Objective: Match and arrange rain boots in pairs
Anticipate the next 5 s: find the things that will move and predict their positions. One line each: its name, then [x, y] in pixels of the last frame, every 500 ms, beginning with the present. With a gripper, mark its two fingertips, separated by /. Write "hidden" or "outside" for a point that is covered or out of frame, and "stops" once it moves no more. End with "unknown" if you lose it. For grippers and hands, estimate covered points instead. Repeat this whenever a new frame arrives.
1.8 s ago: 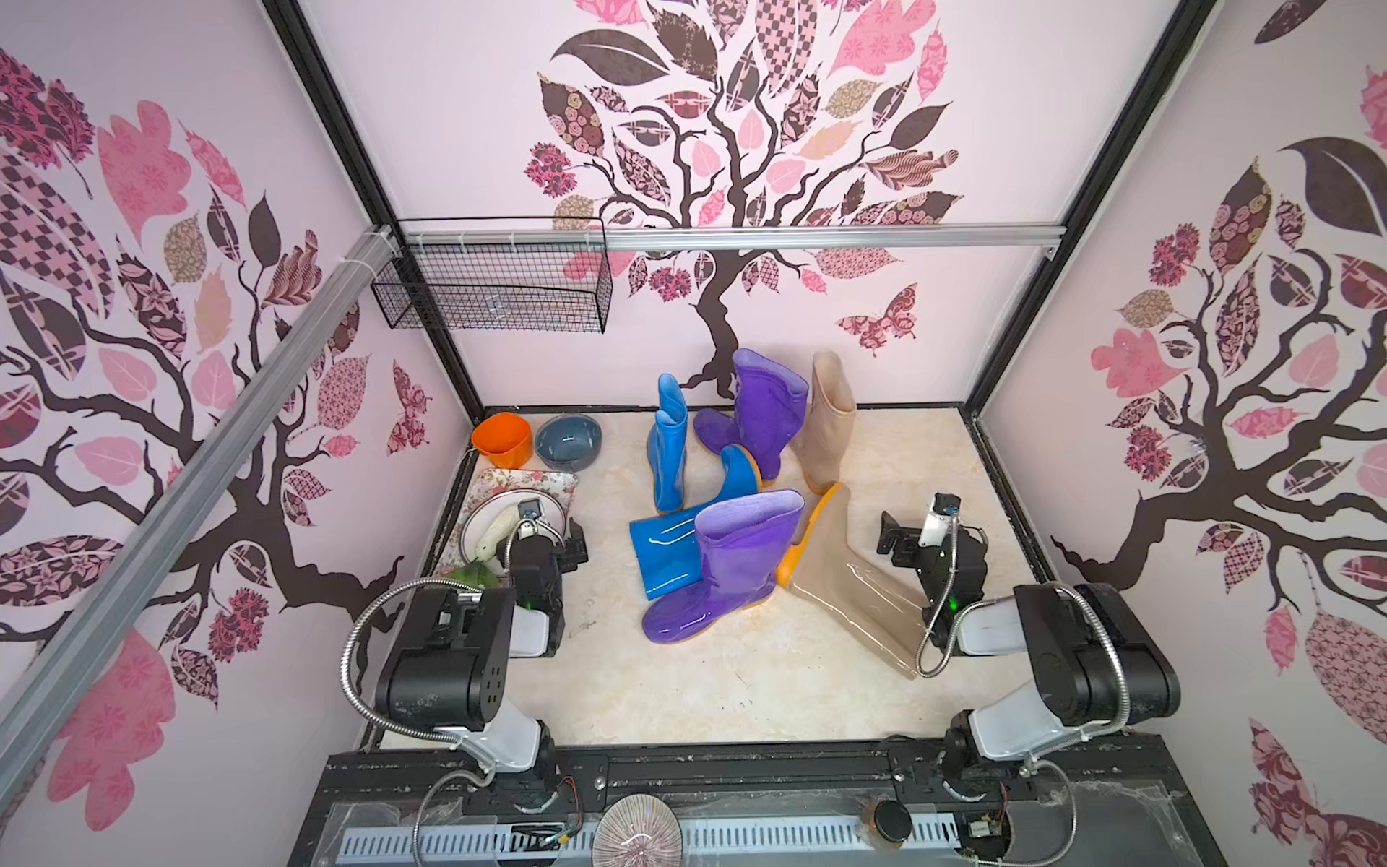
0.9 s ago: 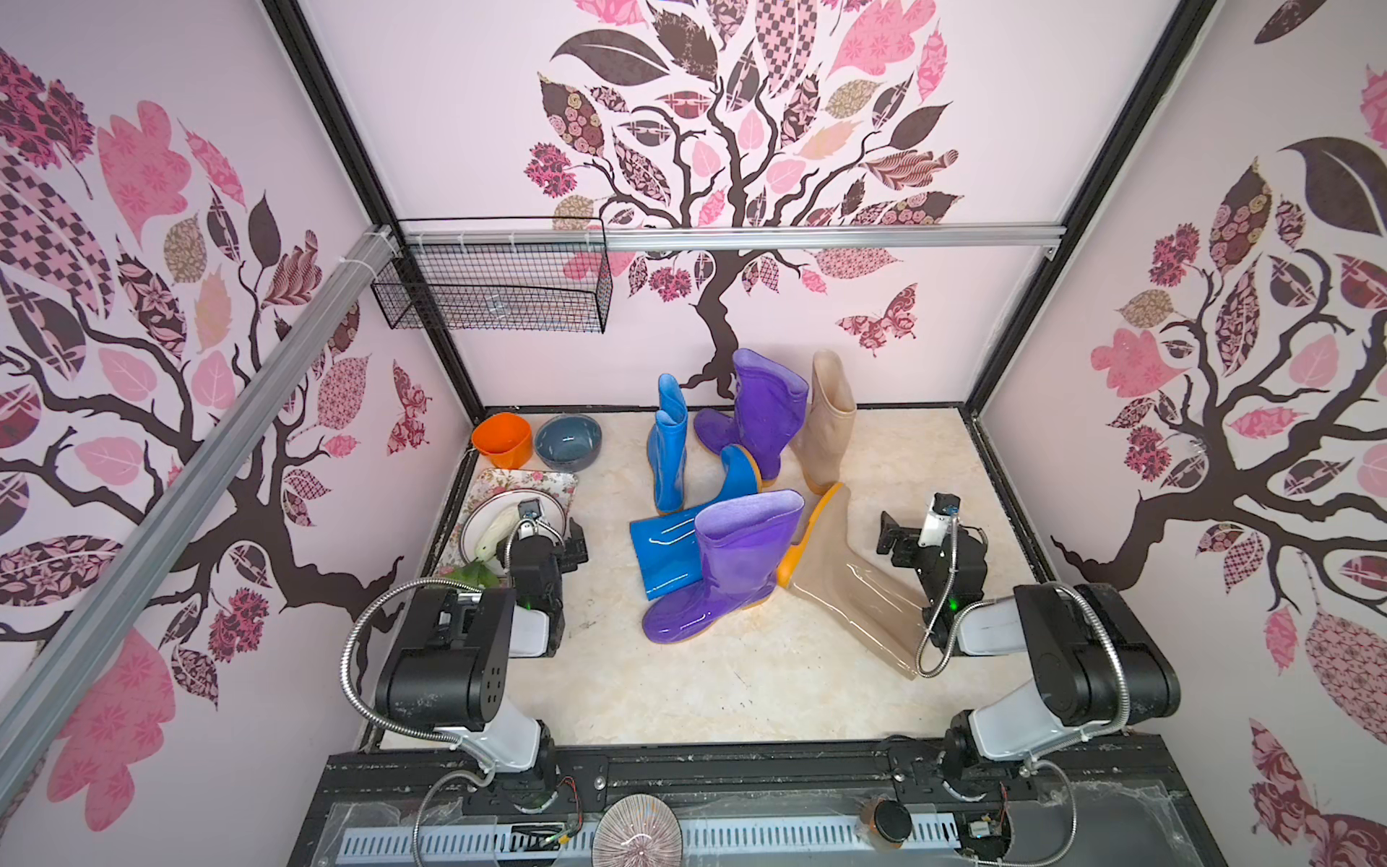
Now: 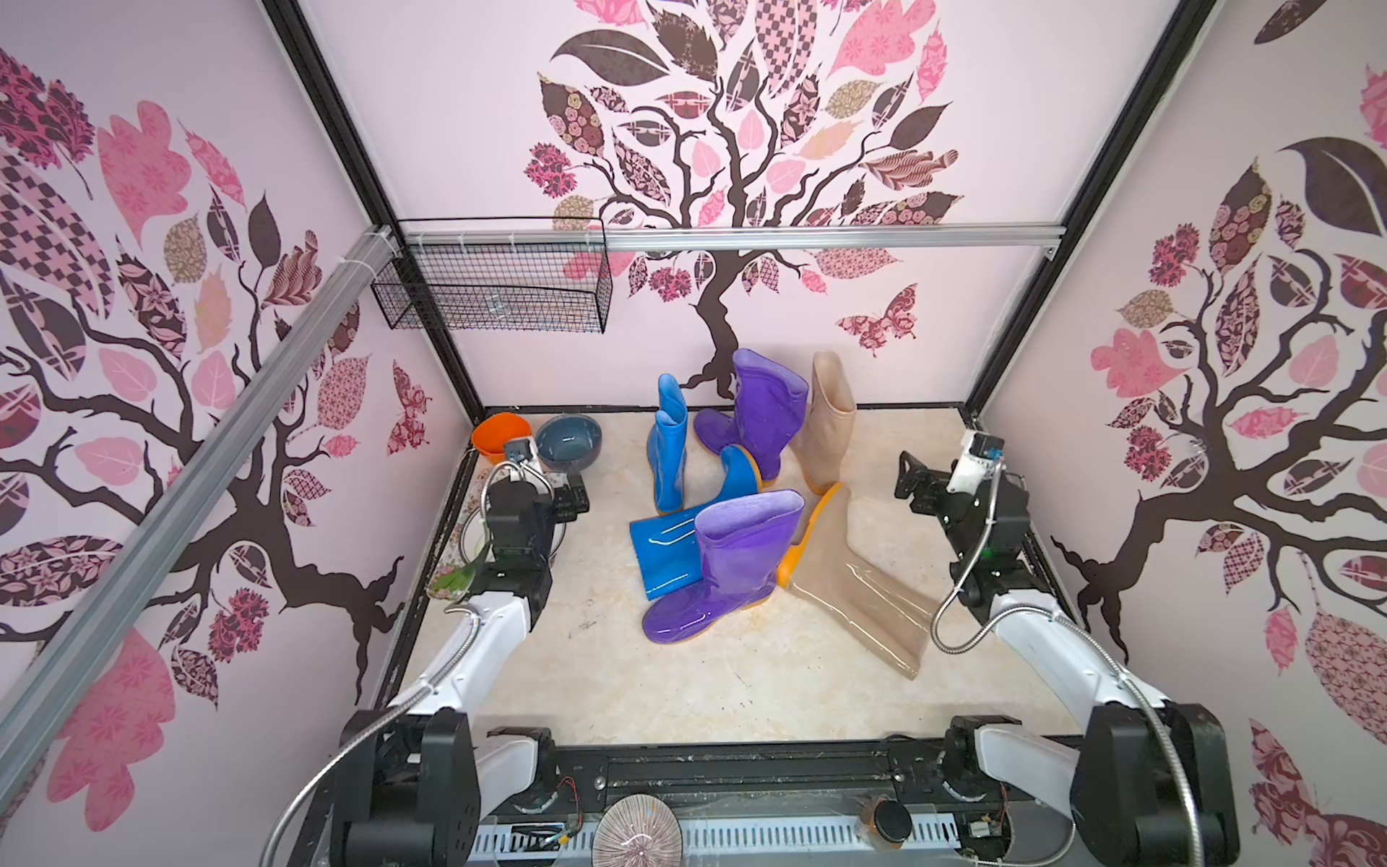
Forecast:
purple rain boot: [730, 564] [730, 564] [730, 564] [730, 564] [726, 566] [726, 570] [729, 572] [742, 529] [791, 489] [869, 487] [921, 500]
left gripper: [568, 475]/[583, 477] [644, 457]/[635, 494] [656, 464]/[649, 496] [654, 466]/[648, 496] [650, 466]/[643, 497] [648, 472]/[639, 505] [645, 468]/[636, 502] stops
right gripper: [902, 451]/[895, 494] [852, 431]/[880, 481] [780, 513]/[829, 546] [743, 529]/[790, 552] [737, 525]/[772, 543] [740, 527]/[753, 533] [750, 525]/[762, 532] [772, 483]/[782, 491] [821, 449]/[830, 460] [893, 449]/[900, 460] [942, 456]/[947, 467]

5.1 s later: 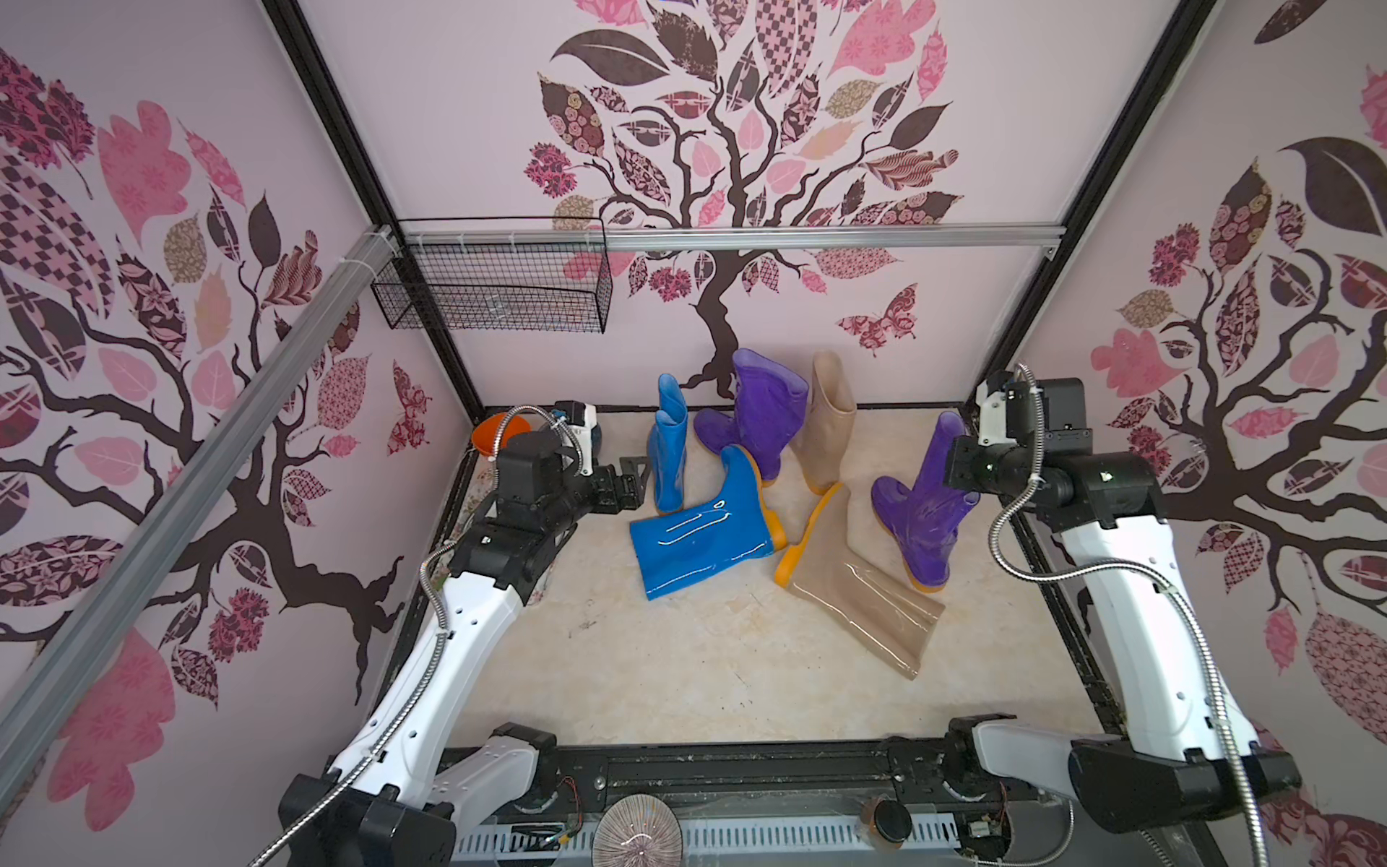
purple rain boot: [927, 503] [935, 486] [948, 477] [959, 471] stops
right gripper: [949, 457]/[954, 468] [949, 437]/[954, 448] [955, 424]/[961, 433] [951, 409]/[963, 424] [936, 377]/[948, 401] [846, 356]/[858, 385] [781, 363]/[796, 390] [765, 380]/[782, 401] [766, 383]/[780, 399] [767, 382]/[775, 392] [766, 371]/[772, 380]

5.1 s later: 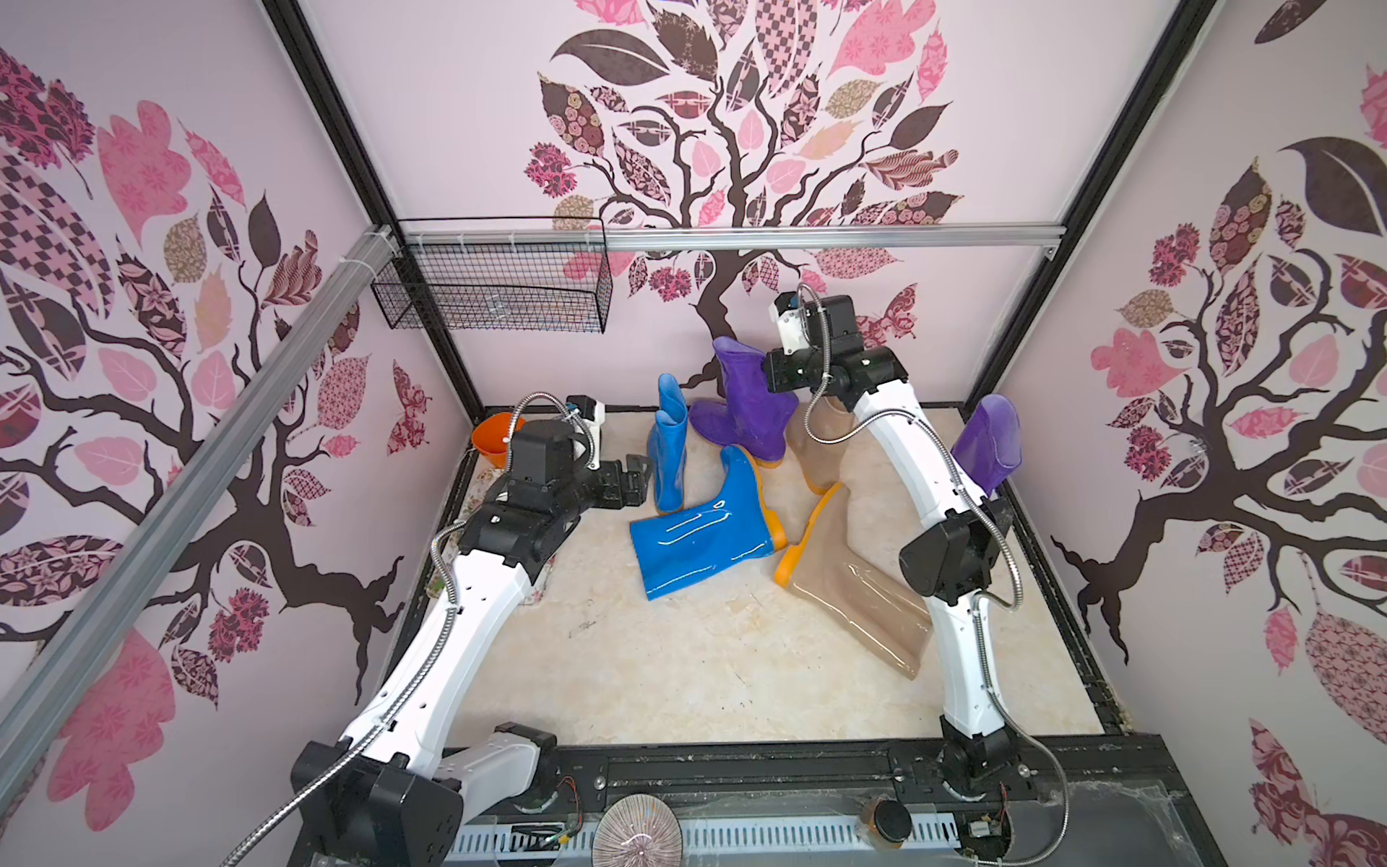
purple rain boot: [748, 403] [768, 408] [788, 413] [814, 459] [859, 496] [898, 520] [933, 518] [912, 486] [905, 459] stops
right gripper: [765, 368]/[772, 377] [790, 364]/[797, 374] [816, 360]/[822, 371] [847, 405]/[854, 416] [893, 448]/[900, 459] [940, 477]/[946, 488] [956, 479]/[960, 490] [929, 445]/[933, 455] [918, 416]/[923, 426] stops

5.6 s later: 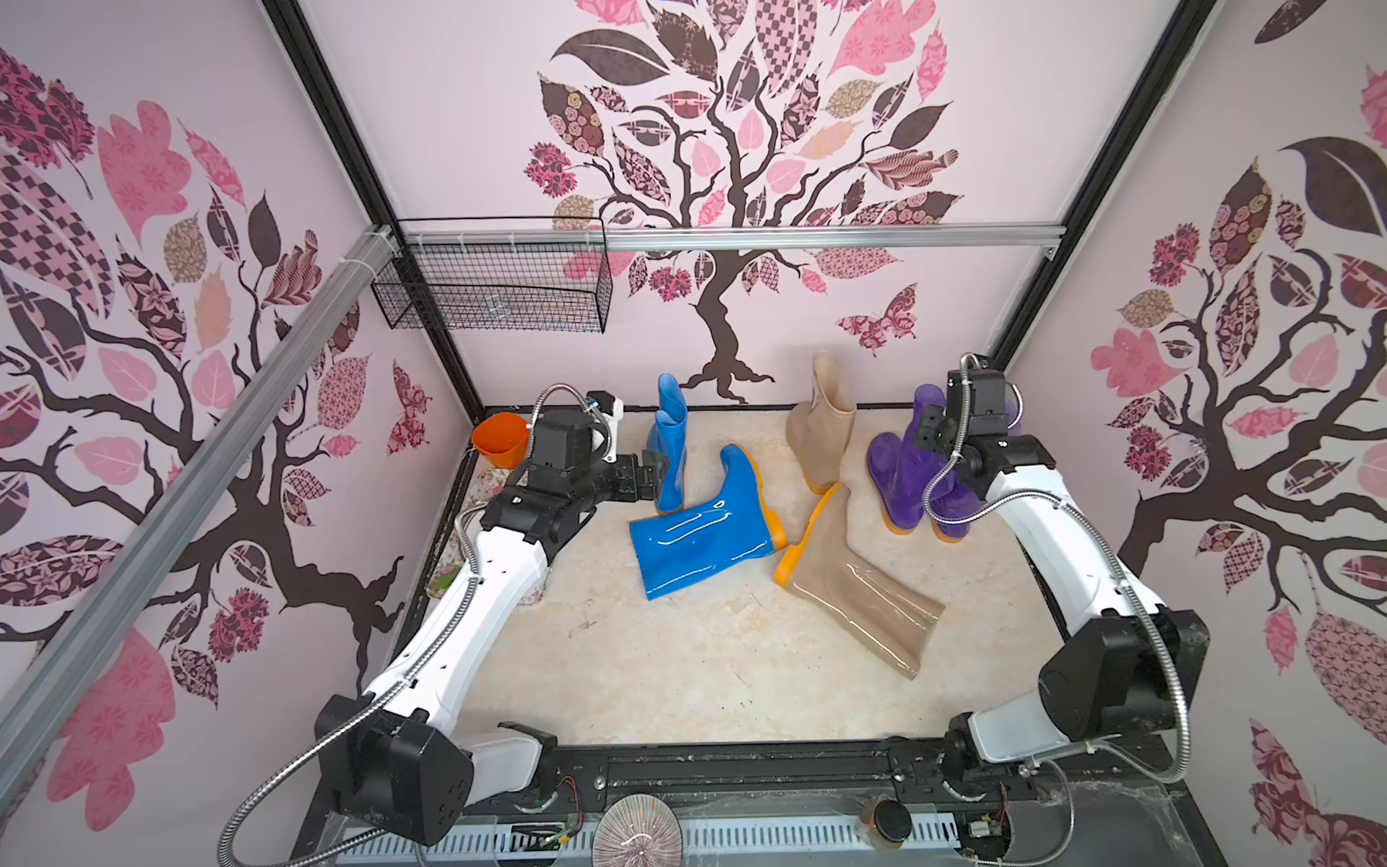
left gripper: [665, 455]/[659, 488] [663, 453]/[657, 488] [663, 453]/[657, 488] [660, 456]/[655, 489] [639, 466]/[639, 496] [627, 490]/[635, 517] [635, 513]/[641, 534] [636, 525]/[642, 541] [639, 521]/[644, 533] stops
right gripper: [921, 425]/[927, 433] [921, 423]/[935, 437] [923, 418]/[938, 438] [890, 414]/[902, 445] [806, 466]/[824, 499] [790, 488]/[809, 519] [772, 509]/[791, 539] [760, 525]/[779, 555] stops

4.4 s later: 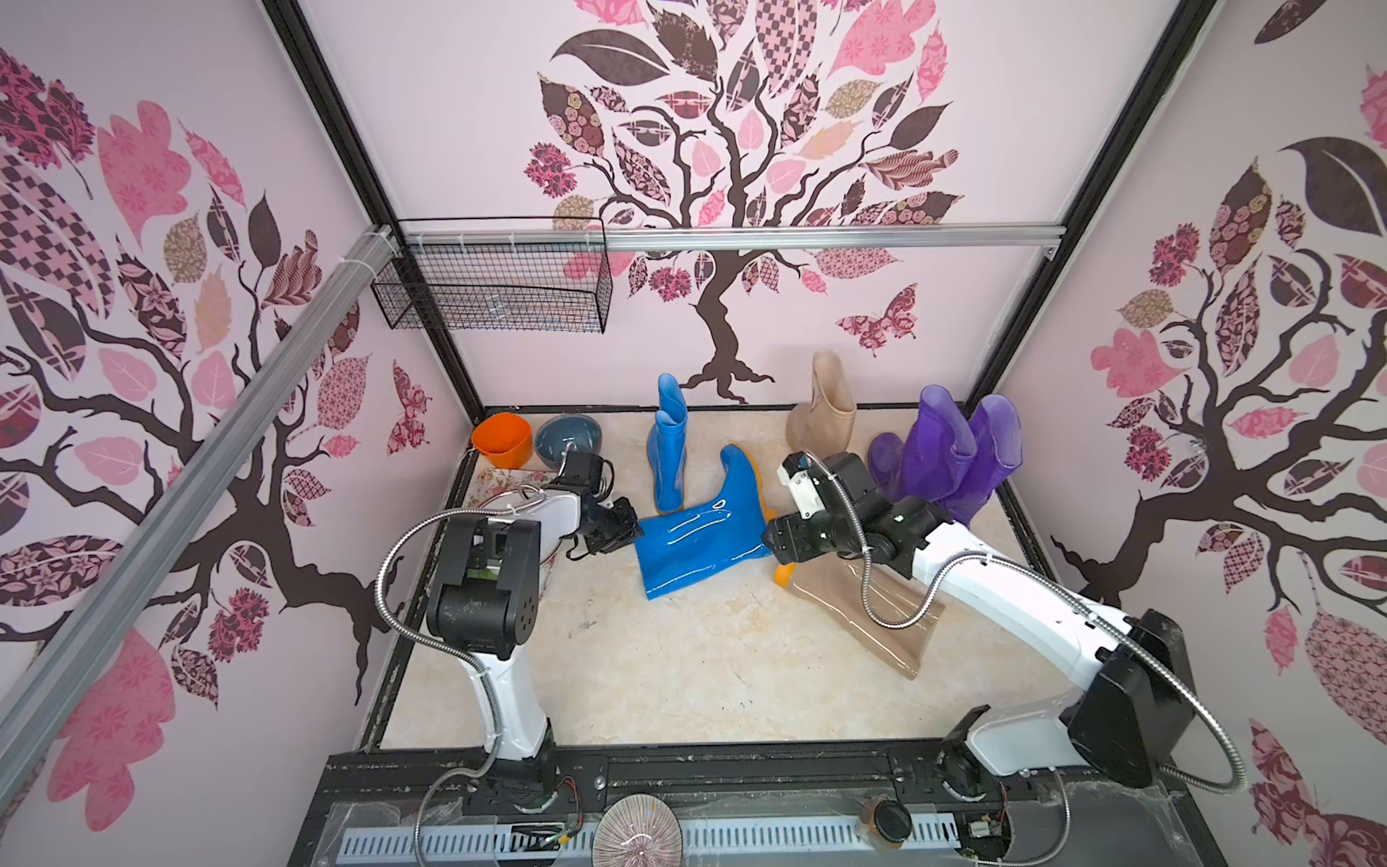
blue rain boot: [711, 533] [713, 531] [716, 527] [725, 517] [730, 509] [730, 509] [728, 507] [725, 506] [724, 507] [726, 512] [724, 525]
left gripper: [639, 522]/[644, 531] [639, 518]/[644, 527] [646, 509]/[650, 518] [659, 494]/[664, 503] [673, 476]/[677, 485] [681, 470]/[683, 478] [686, 464]/[687, 473] [683, 444]/[682, 461] [645, 421]/[643, 452] [642, 428]/[636, 463] [656, 441]/[653, 476]
right gripper: [765, 531]/[780, 561] [763, 531]/[780, 561] [757, 550]/[779, 579] [730, 608]/[769, 644] [720, 598]/[757, 635] [710, 580]/[741, 616] [710, 555]/[739, 593] [723, 548]/[741, 582] [735, 522]/[750, 548] [738, 512]/[751, 541] [724, 522]/[738, 558]

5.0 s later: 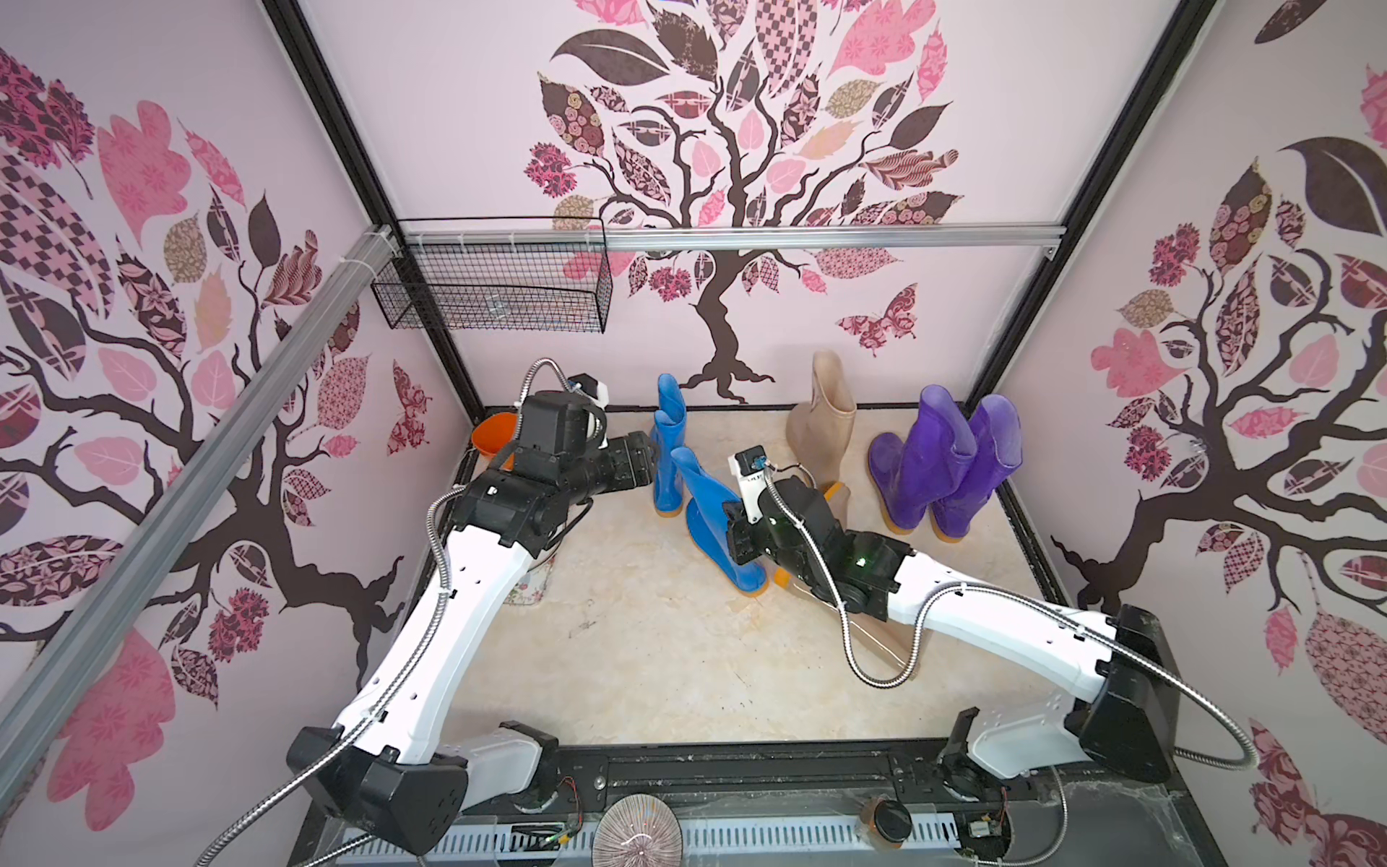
blue rain boot: [724, 525] [726, 530] [728, 538] [730, 541] [732, 542] [731, 544] [722, 542] [691, 533] [658, 555] [625, 534] [613, 514]
left gripper: [652, 440]/[650, 475] [699, 455]/[695, 491] [741, 457]/[738, 499] [752, 475]/[751, 512] [758, 487]/[758, 518] [746, 508]/[748, 522] [733, 513]/[736, 526] [691, 514]/[693, 527] [656, 528]/[658, 541] [617, 514]/[619, 527] [611, 494]/[613, 507]
right gripper: [724, 522]/[737, 557] [732, 516]/[755, 565] [775, 487]/[794, 543] [795, 487]/[812, 545] [800, 490]/[817, 550] [804, 496]/[819, 557] [804, 496]/[819, 557] [787, 501]/[803, 557] [774, 501]/[791, 557] [752, 499]/[770, 549] [726, 488]/[746, 533]

